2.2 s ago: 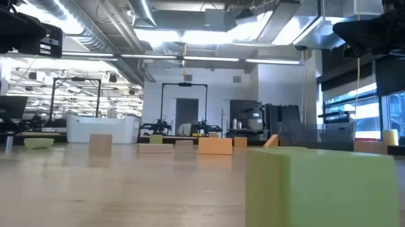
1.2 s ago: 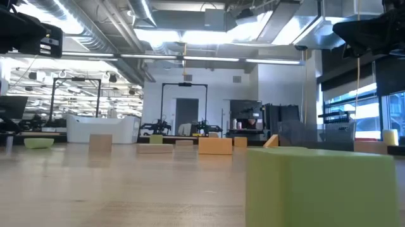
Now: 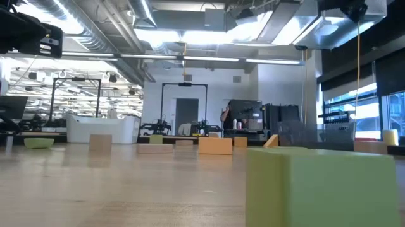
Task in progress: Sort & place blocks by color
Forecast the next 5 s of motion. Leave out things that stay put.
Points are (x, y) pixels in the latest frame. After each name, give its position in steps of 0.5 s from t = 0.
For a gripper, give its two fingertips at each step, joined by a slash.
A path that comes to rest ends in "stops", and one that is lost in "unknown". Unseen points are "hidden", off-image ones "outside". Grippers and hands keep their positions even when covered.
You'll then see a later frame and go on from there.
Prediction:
robot's left gripper: (42, 30)/(24, 26) (45, 31)/(29, 28) (50, 32)/(35, 30) (79, 8)/(72, 1) outside outside outside stops
robot's right gripper: (320, 11)/(320, 11) (339, 11)/(339, 17) (329, 18)/(323, 29) (315, 38)/(306, 48) (299, 80)/(291, 86) (289, 123)/(282, 124) (281, 144)/(273, 142) (284, 144)/(276, 142) (291, 148)/(281, 148) (292, 159)/(282, 157) (289, 157)/(282, 156)

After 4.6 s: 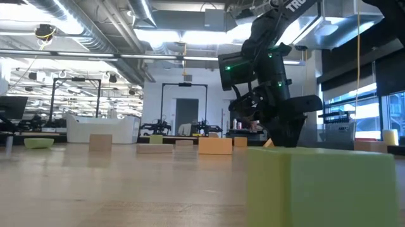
flat green block: (288, 151) (286, 151) (287, 123) (288, 96) (299, 102) (308, 124) (310, 142) stops
robot's left gripper: outside outside outside (125, 19)/(126, 14) (135, 33)/(138, 29) (135, 33)/(138, 29) (133, 35)/(136, 31) (132, 35)/(135, 31) (118, 41)/(119, 36) (110, 45)/(111, 41) (106, 45)/(108, 39)
robot's right gripper: (290, 159)/(281, 158) (289, 154)/(282, 153) (276, 114)/(272, 114) (284, 84)/(287, 82) (297, 107)/(303, 105) (305, 126)/(311, 124) (301, 129)/(310, 127) (286, 113)/(293, 114) (276, 75)/(272, 84) (271, 68)/(265, 78) (271, 68)/(265, 78)

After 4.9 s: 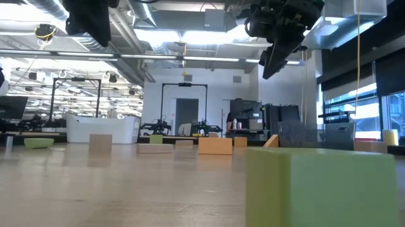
tan wooden cube: (101, 143) (101, 143) (101, 143) (101, 143) (101, 143) (83, 143) (79, 143) stops
robot's left gripper: (108, 46)/(110, 41) (105, 56)/(114, 44) (109, 76)/(109, 71) (118, 106)/(99, 109) (115, 127)/(98, 128) (109, 143)/(90, 148) (108, 120)/(96, 120) (84, 129)/(63, 128) (95, 134)/(71, 135) (91, 145)/(64, 148) (89, 149)/(65, 152)
robot's right gripper: (271, 68)/(265, 78) (270, 68)/(265, 78) (270, 68)/(264, 78) (268, 67)/(263, 77) (264, 66)/(258, 75) (264, 66)/(257, 75) stops

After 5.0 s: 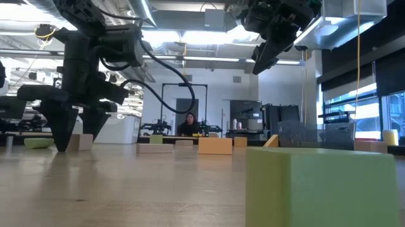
tan wooden cube: (79, 143) (79, 143) (77, 143) (124, 105) (128, 84) hidden hidden hidden hidden hidden hidden
robot's left gripper: (89, 149)/(65, 152) (90, 148)/(67, 152) (83, 149)/(71, 151) (131, 110)/(128, 112) (129, 88)/(133, 90) (108, 103)/(114, 103) (105, 103)/(113, 103) (119, 86)/(125, 84) (115, 59)/(120, 54) (110, 54)/(115, 48) (110, 54)/(115, 48)
robot's right gripper: (261, 65)/(255, 74) (261, 65)/(255, 74) (261, 65)/(255, 74) (263, 49)/(257, 60) (262, 50)/(258, 59) (262, 50)/(258, 59) (262, 50)/(258, 59) (244, 37)/(242, 48) (236, 61)/(234, 69) (231, 98)/(228, 102) (225, 103)/(222, 106)

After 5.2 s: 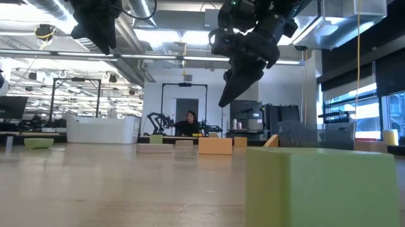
orange rectangular block: (215, 146) (215, 146) (215, 146) (213, 146) (198, 102) (181, 47) (170, 12) (169, 9) (168, 6) (168, 6) (165, 6)
robot's left gripper: (110, 54)/(115, 48) (110, 54)/(115, 48) (110, 54)/(115, 48) (111, 53)/(115, 47) (115, 45)/(112, 41) (133, 24)/(126, 23) outside outside outside/(158, 0) outside/(163, 4) (170, 1)/(165, 6)
robot's right gripper: (225, 103)/(222, 107) (224, 131)/(221, 133) (226, 140)/(222, 140) (221, 153)/(219, 152) (208, 136)/(208, 137) (180, 44)/(180, 52) (175, 17)/(175, 27) (172, 5)/(171, 16) stops

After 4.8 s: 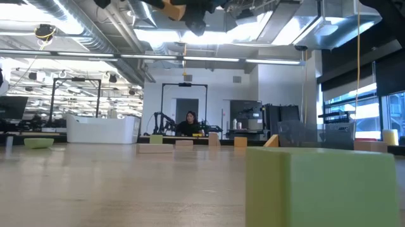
orange rectangular block: (169, 6) (148, 7) (82, 12) hidden hidden hidden hidden hidden hidden hidden hidden
robot's left gripper: (170, 0)/(165, 6) (156, 4)/(152, 7) (83, 13)/(75, 2) outside outside outside outside outside (53, 30)/(57, 20) (56, 34)/(61, 26) (56, 34)/(61, 26)
robot's right gripper: (173, 3)/(172, 15) (179, 7)/(177, 27) (190, 16)/(186, 33) (191, 22)/(186, 36) (192, 22)/(187, 36) (195, 22)/(189, 37) (195, 23)/(189, 37) (201, 27)/(193, 40) (193, 59)/(186, 69) (175, 117)/(167, 119) (173, 129)/(163, 131)

